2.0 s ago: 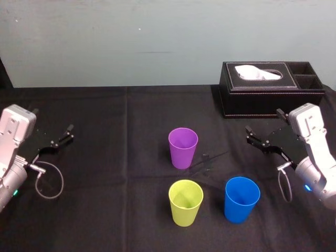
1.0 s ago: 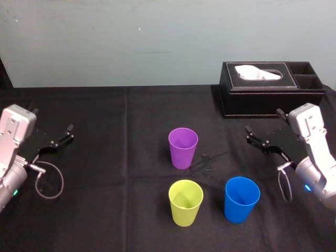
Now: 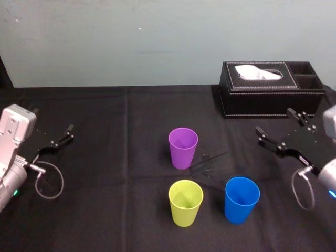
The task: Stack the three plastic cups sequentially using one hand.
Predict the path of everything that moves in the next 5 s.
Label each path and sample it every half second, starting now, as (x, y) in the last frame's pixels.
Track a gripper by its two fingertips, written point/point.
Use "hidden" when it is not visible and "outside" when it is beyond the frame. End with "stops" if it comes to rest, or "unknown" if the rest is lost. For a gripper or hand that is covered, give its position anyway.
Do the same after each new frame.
robot's right gripper: (256, 125)/(285, 109) (268, 144)/(293, 122) (269, 175)/(287, 147) (265, 201)/(277, 169) (255, 209)/(265, 178) (250, 215)/(259, 184) (245, 217)/(254, 187) (241, 214)/(251, 185) (232, 209)/(242, 181) (229, 207)/(239, 181) (230, 204)/(238, 184)

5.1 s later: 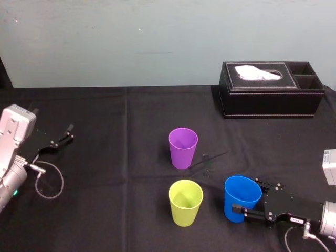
blue plastic cup: (242, 198) (242, 197) (247, 184) (240, 165) (225, 149) (211, 143) (201, 133) (195, 129) (190, 125) (187, 124) (185, 124)
robot's right gripper: (230, 204)/(238, 184) (231, 204)/(238, 183) (235, 190)/(244, 169) (227, 171)/(237, 149) (213, 156)/(223, 134) (199, 147)/(209, 126) (188, 139)/(199, 120) (182, 129)/(193, 112) (177, 127)/(189, 110) (174, 125)/(186, 109) (173, 127)/(184, 110)

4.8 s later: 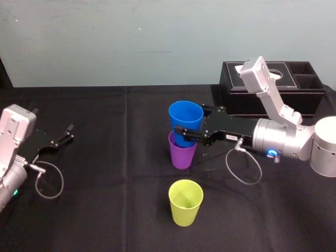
blue plastic cup: (185, 123) (184, 125) (185, 128) (184, 129) (183, 144) stops
robot's right gripper: (173, 126)/(185, 109) (173, 128)/(184, 112) (173, 130)/(185, 114) (173, 131)/(185, 115) (172, 134)/(188, 112) (173, 134)/(189, 112) (197, 148)/(211, 122) (210, 179)/(221, 150) (212, 202)/(220, 170) (206, 216)/(212, 183) (200, 220)/(206, 188)

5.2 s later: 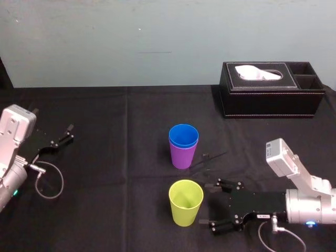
lime green plastic cup: (185, 202) (185, 202) (185, 202) (185, 202) (190, 192) (195, 182) (200, 172) (196, 149) (192, 126) (191, 122) (189, 120)
robot's right gripper: (197, 221)/(203, 189) (189, 218)/(194, 186) (179, 216)/(183, 183) (177, 215)/(181, 185) (177, 212)/(180, 188) (179, 207)/(183, 183) (189, 181)/(196, 157) (188, 151)/(197, 129) (181, 130)/(192, 111) (181, 124)/(191, 107) (178, 122)/(189, 105)

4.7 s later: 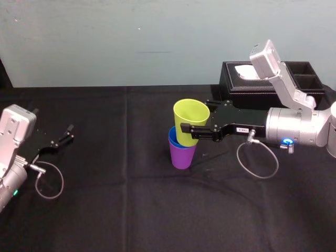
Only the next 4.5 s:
lime green plastic cup: (190, 122) (188, 119) (187, 119) (186, 121) (184, 125) (184, 133) (183, 140) stops
robot's right gripper: (180, 124)/(190, 107) (178, 122)/(188, 105) (177, 122)/(187, 105) (175, 123)/(186, 106) (173, 127)/(184, 110) (172, 129)/(185, 108) (172, 130)/(186, 107) (185, 118)/(201, 97) (206, 111)/(227, 94) (216, 116)/(237, 100)

